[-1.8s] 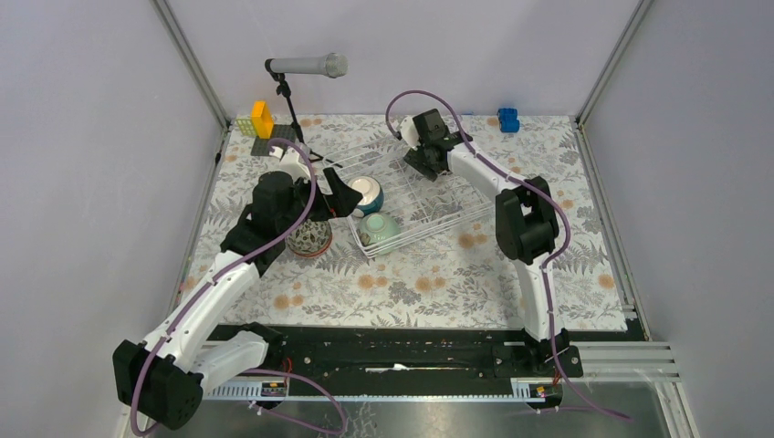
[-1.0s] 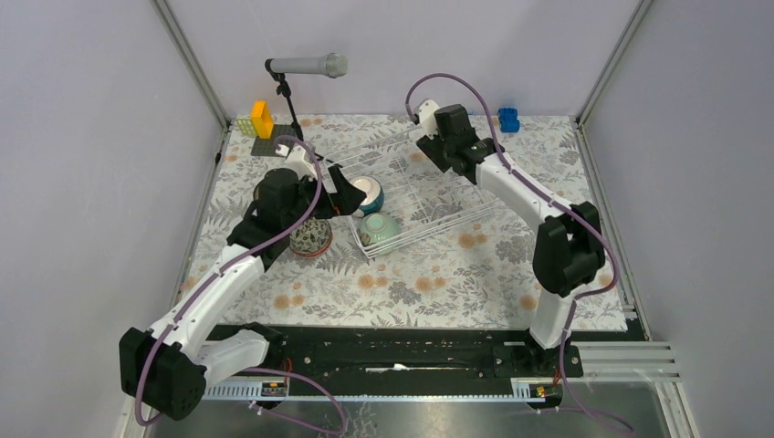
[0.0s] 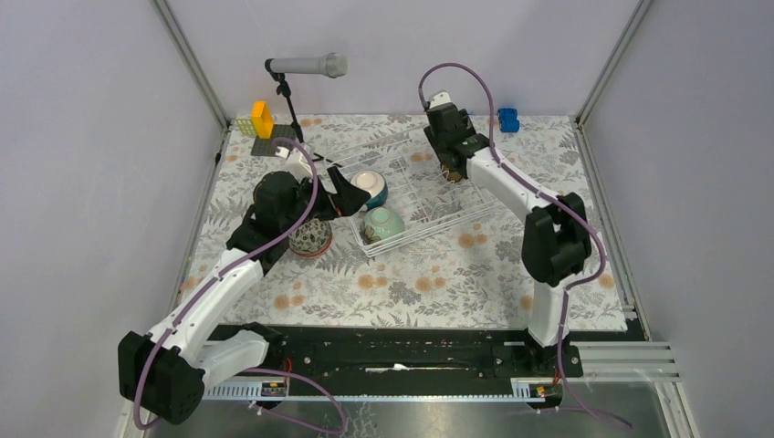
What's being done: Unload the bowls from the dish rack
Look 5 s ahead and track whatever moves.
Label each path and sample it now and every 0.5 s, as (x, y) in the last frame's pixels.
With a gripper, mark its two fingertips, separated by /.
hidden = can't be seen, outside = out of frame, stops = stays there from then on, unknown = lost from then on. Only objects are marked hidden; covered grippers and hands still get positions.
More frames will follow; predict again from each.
brown bowl: (453, 169) (453, 169) hidden hidden hidden (535, 177) (536, 198) (529, 210) stops
robot's left gripper: (343, 197)/(369, 193) (342, 200)/(368, 196) (341, 200)/(367, 196) (338, 203)/(365, 198) (336, 202)/(362, 197) (337, 203)/(363, 197) (339, 205)/(364, 198) (339, 207)/(364, 200) (340, 209)/(364, 202) (340, 213)/(365, 204) (335, 223)/(362, 212)
robot's right gripper: (451, 150)/(471, 141) (459, 152)/(473, 145) (469, 152)/(471, 151) (473, 145)/(475, 144) (489, 133)/(492, 132) (550, 178)/(553, 179) (556, 214)/(557, 216) (544, 226)/(545, 228) (540, 210)/(554, 232) (520, 157)/(545, 176) (422, 186)/(448, 186)

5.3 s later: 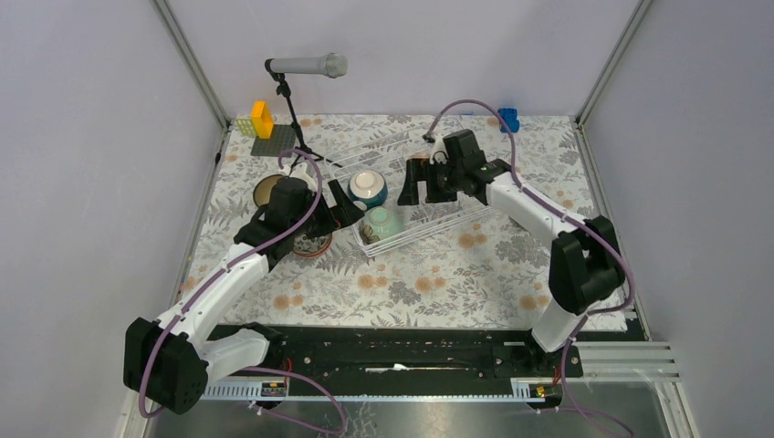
pale green bowl: (383, 224) (382, 224) (379, 224) (377, 222) (381, 220) (398, 214) (414, 204) (418, 197) hidden hidden hidden
robot's left gripper: (335, 223)/(362, 212) (333, 220)/(361, 211) (332, 220)/(360, 211) (330, 220)/(359, 212) (329, 221)/(358, 213) (328, 221)/(357, 213) (327, 222)/(355, 213) (321, 219)/(350, 210) (308, 214)/(338, 203) stops
robot's right gripper: (399, 203)/(425, 200) (386, 218)/(412, 214) (377, 217)/(402, 216) (371, 217)/(394, 221) (375, 213)/(395, 217) (391, 202)/(415, 203) (405, 189)/(430, 186) (406, 189)/(432, 179) (400, 198)/(422, 182) (392, 203)/(418, 184) (390, 210)/(405, 199)

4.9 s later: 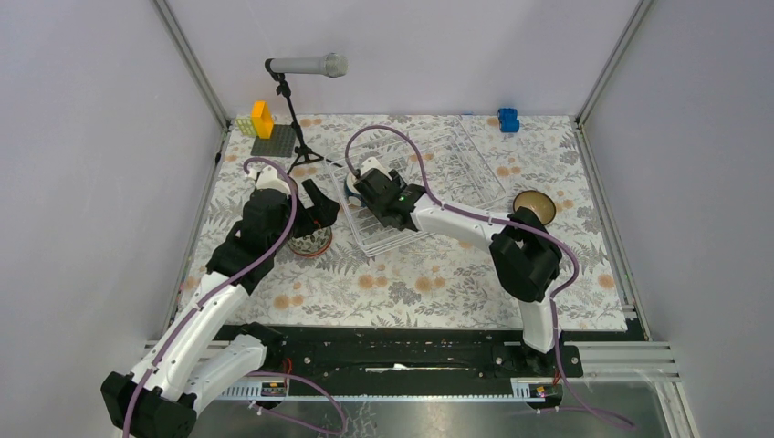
pale green bowl: hidden hidden hidden (411, 180) (468, 183) (503, 231) stops
robot's right gripper: (390, 211)/(407, 198) (390, 209)/(398, 203) (392, 215)/(392, 214) (391, 192)/(392, 192) (449, 198)/(450, 197) (482, 235)/(483, 235) (484, 232)/(486, 231) (469, 225)/(486, 221) (428, 212)/(456, 202) (398, 180)/(427, 181) (373, 170)/(399, 173)

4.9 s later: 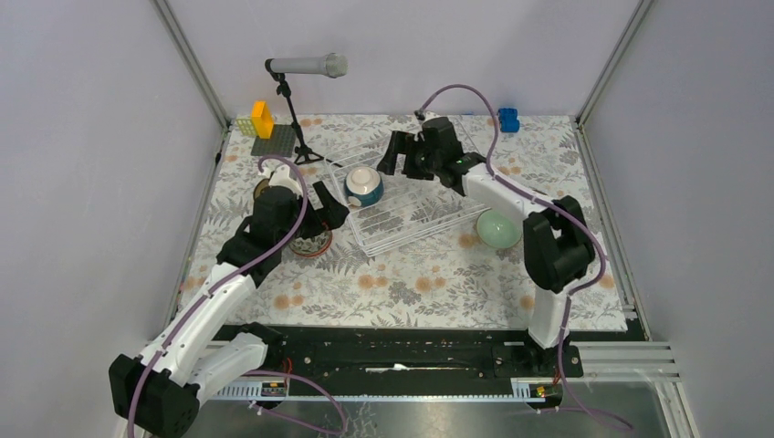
teal and white bowl: (364, 186) (364, 186) (361, 185) (359, 183) (363, 183) (376, 186) (390, 189) hidden hidden hidden hidden
robot's left gripper: (317, 218)/(347, 209) (317, 226)/(346, 216) (324, 239)/(350, 227) (325, 238)/(350, 227) (323, 238)/(349, 228) (321, 239)/(347, 228) (319, 234)/(345, 224) (315, 233)/(342, 222) stops
robot's right gripper: (378, 168)/(405, 171) (362, 175)/(388, 180) (360, 178)/(385, 186) (355, 176)/(378, 186) (362, 176)/(379, 185) (379, 177)/(401, 181) (392, 181)/(418, 177) (388, 192)/(412, 181) (380, 199)/(409, 183) (379, 205)/(398, 194) (386, 214)/(392, 210)

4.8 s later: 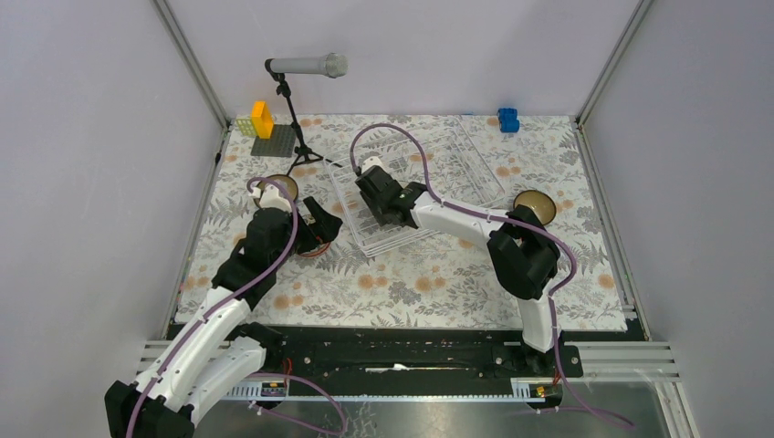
teal and white bowl: hidden hidden hidden (452, 199) (474, 231) hidden (451, 250) stops
robot's left gripper: (311, 230)/(340, 219) (309, 231)/(338, 220) (309, 232)/(337, 221) (309, 232)/(338, 221) (310, 233)/(338, 222) (310, 233)/(338, 222) (310, 230)/(338, 219) (311, 226)/(339, 216) (303, 225)/(331, 217) (283, 208)/(317, 204) (260, 217)/(293, 209)
robot's right gripper: (384, 213)/(394, 207) (390, 214)/(390, 214) (390, 186)/(390, 186) (435, 212)/(435, 212) (449, 245)/(449, 245) (435, 254)/(435, 254) (425, 235)/(444, 229) (497, 173)/(530, 187) (513, 203)/(544, 218) (512, 204)/(547, 210) (513, 201)/(548, 206)

